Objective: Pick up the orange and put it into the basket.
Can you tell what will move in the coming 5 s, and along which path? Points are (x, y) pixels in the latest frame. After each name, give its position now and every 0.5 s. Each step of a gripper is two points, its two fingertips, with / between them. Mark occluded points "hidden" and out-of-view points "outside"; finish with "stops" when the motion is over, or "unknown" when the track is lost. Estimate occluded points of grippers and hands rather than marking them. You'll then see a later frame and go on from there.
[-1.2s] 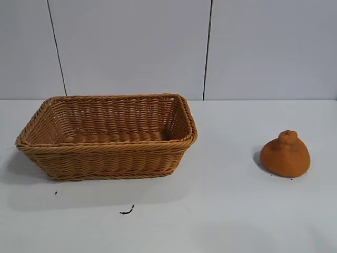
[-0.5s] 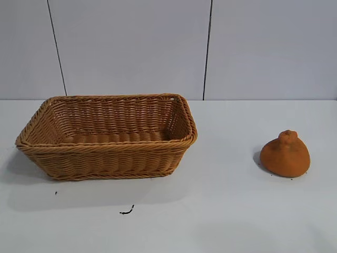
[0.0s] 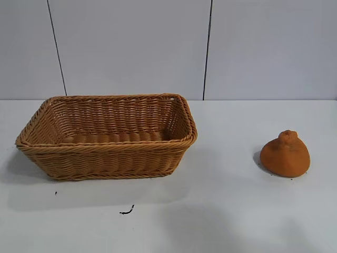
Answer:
orange with knobby top: (285, 155) (285, 155) (285, 155) (285, 130) (285, 104) (232, 97) (162, 96) (129, 116) (130, 137) stops
black robot gripper: outside (301, 46)/(336, 54) (269, 117)/(325, 123) (273, 110)/(312, 110) (277, 102)/(299, 97) (225, 101)/(241, 94) (156, 101)/(170, 94) (113, 115)/(143, 109) (119, 106)/(166, 101) (180, 73)/(227, 70) (247, 68)/(293, 71)

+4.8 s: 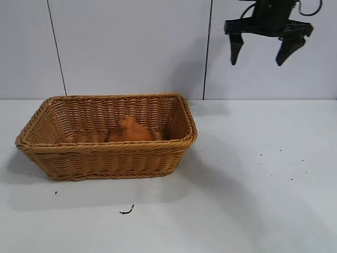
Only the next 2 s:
black robot gripper: (233, 65)/(279, 66) (263, 72)/(309, 77) (325, 98)/(336, 103) outside outside

